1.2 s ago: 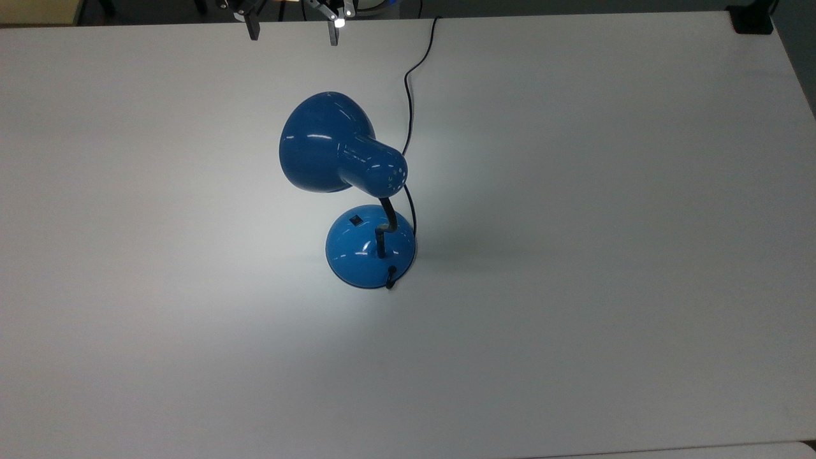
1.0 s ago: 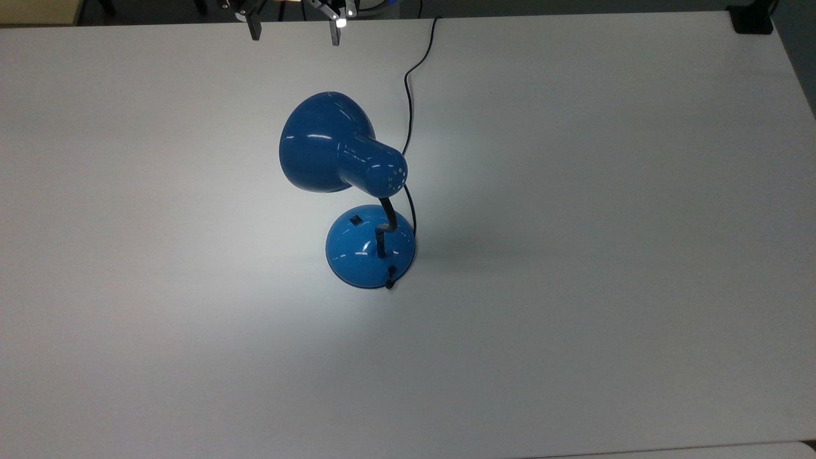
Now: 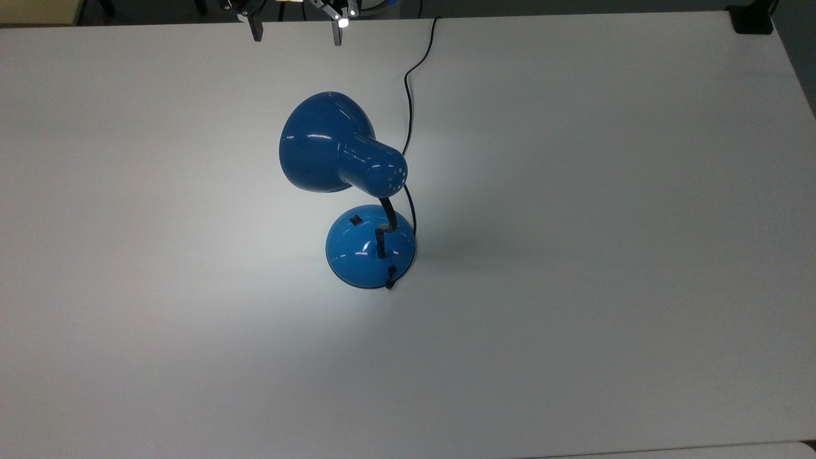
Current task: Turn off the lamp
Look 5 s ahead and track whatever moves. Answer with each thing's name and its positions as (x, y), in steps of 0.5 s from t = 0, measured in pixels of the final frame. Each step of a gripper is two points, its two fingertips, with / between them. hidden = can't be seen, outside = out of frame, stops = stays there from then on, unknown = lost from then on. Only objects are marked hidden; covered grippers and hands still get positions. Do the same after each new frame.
robot gripper: (258, 40)/(338, 45) (268, 64)/(341, 58) (296, 104)/(337, 99) (323, 147)/(333, 145) (338, 188)/(345, 188) (346, 209)/(352, 208) (352, 217)/(357, 215) (351, 223)/(357, 222) (348, 223)/(355, 222) (345, 221)/(351, 220) (333, 200)/(340, 198)

